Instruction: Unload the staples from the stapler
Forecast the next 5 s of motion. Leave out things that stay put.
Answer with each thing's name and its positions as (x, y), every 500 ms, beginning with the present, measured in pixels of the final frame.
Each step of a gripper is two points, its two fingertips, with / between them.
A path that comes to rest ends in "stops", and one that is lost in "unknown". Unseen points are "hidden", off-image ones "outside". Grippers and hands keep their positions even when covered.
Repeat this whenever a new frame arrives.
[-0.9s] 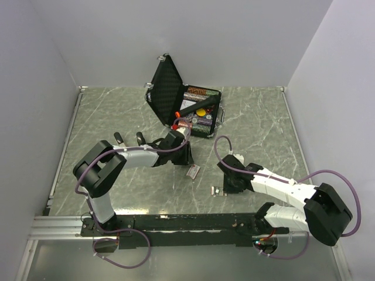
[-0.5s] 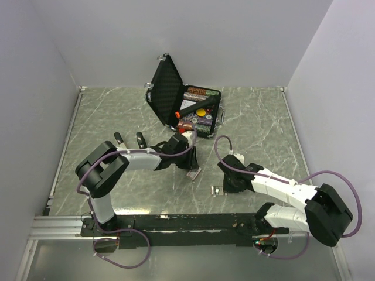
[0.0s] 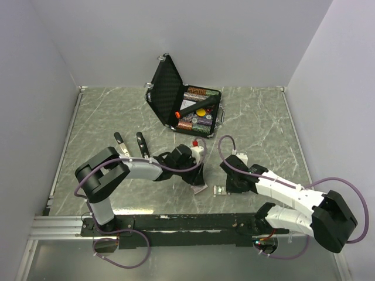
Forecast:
white and red staple box sleeve: (199, 187) (200, 197) (200, 198) (200, 198) (201, 198) (202, 199) (202, 200) (202, 203) stops
small inner tray of staples: (221, 190) (220, 191) (219, 192) (219, 192) (217, 194) (216, 197) (215, 197) (216, 201) (215, 201) (213, 201) (210, 201)
robot's left gripper: (200, 181)/(204, 184) (201, 191)/(205, 195) (190, 186)/(191, 187) (186, 199)/(186, 199) (192, 204)/(192, 204) (193, 203)/(193, 203) (193, 203)/(193, 203) (188, 201)/(188, 201) (187, 205)/(187, 205) (191, 206)/(191, 206) (191, 204)/(191, 204)
robot's right gripper: (230, 190)/(230, 190) (229, 190)/(229, 190) (227, 192)/(227, 192) (226, 192)/(226, 192) (224, 193)/(224, 193) (222, 196)/(222, 196) (222, 197)/(222, 197) (223, 200)/(223, 200) (222, 200)/(222, 200) (220, 201)/(220, 201) (217, 201)/(217, 201)

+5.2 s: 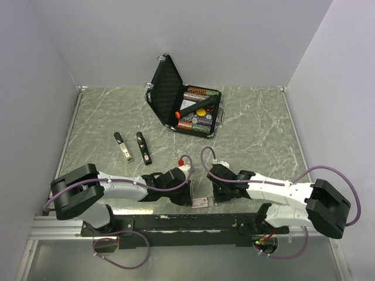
small inner tray of staples: (209, 201) (201, 200) hidden hidden hidden hidden hidden hidden hidden hidden hidden
robot's left gripper: (191, 203)/(191, 203) (190, 201)/(190, 201) (188, 199)/(188, 199) (188, 197)/(188, 197) (189, 196)/(189, 196) (189, 196)/(189, 196) (189, 196)/(189, 196) (188, 195)/(188, 195) (175, 189)/(181, 191) (164, 159)/(182, 163) (156, 148)/(178, 152)
robot's right gripper: (215, 200)/(215, 200) (207, 199)/(207, 199) (205, 198)/(205, 198) (207, 195)/(210, 195) (210, 194)/(210, 194) (210, 197)/(210, 197) (206, 198)/(206, 198) (206, 197)/(206, 197) (211, 184)/(218, 183) (207, 160)/(227, 156) (208, 145)/(229, 141)

